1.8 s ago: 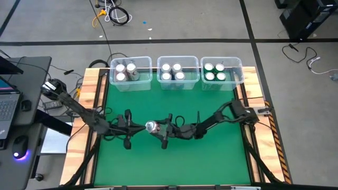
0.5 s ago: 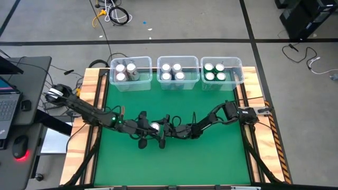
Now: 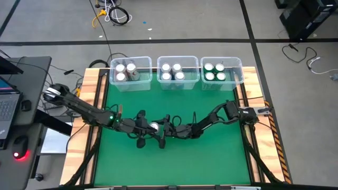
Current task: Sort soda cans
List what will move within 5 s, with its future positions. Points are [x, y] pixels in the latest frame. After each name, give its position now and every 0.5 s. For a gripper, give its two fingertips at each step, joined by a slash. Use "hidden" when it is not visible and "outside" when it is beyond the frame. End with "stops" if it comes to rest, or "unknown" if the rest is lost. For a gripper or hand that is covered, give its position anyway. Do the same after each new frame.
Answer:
silver soda can: [155, 128] [154, 128] [155, 129] [155, 130] [155, 130] [155, 130] [155, 130] [155, 130] [150, 107] hidden hidden
robot's left gripper: [157, 130]/[157, 130] [151, 130]/[151, 130] [147, 128]/[146, 134] [151, 123]/[152, 135] [154, 120]/[157, 134] [154, 121]/[156, 135] [153, 120]/[155, 134] [152, 123]/[154, 133] [148, 103]/[150, 113] [129, 68]/[136, 75] [127, 71]/[134, 77]
robot's right gripper: [148, 134]/[152, 122] [148, 133]/[151, 121] [154, 135]/[157, 121] [171, 136]/[173, 123] [172, 138]/[174, 125] stops

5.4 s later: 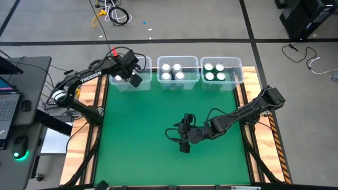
robot's left gripper: [127, 73]/[135, 79] [127, 75]/[135, 78] [127, 75]/[135, 77] [128, 75]/[136, 76] [126, 75]/[136, 77] [128, 73]/[136, 75] [126, 71]/[134, 75] [135, 67]/[137, 68] [147, 83]/[147, 83] [145, 93]/[145, 93] [144, 96]/[144, 96]
robot's right gripper: [172, 138]/[174, 127] [172, 138]/[174, 127] [172, 138]/[174, 127] [172, 138]/[174, 127] [172, 138]/[174, 127] [172, 138]/[174, 127] [171, 138]/[173, 127] [170, 130]/[172, 124] [174, 124]/[174, 124] [192, 112]/[192, 112] [205, 109]/[205, 109]

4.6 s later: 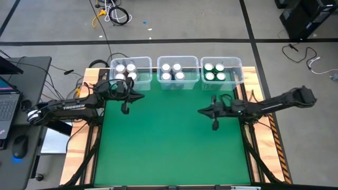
robot's left gripper: [145, 95]/[145, 95] [144, 96]/[144, 97] [143, 95]/[143, 95] [143, 95]/[143, 96] [137, 98]/[136, 98] [134, 100]/[134, 100] [130, 99]/[130, 99] [131, 101]/[131, 101] [132, 103]/[132, 104] stops
robot's right gripper: [196, 111]/[196, 111] [206, 107]/[206, 107] [208, 100]/[208, 100] [210, 104]/[210, 104] [209, 104]/[209, 104] [209, 104]/[209, 104] [209, 104]/[209, 104] [210, 103]/[210, 103] [210, 99]/[210, 99] stops

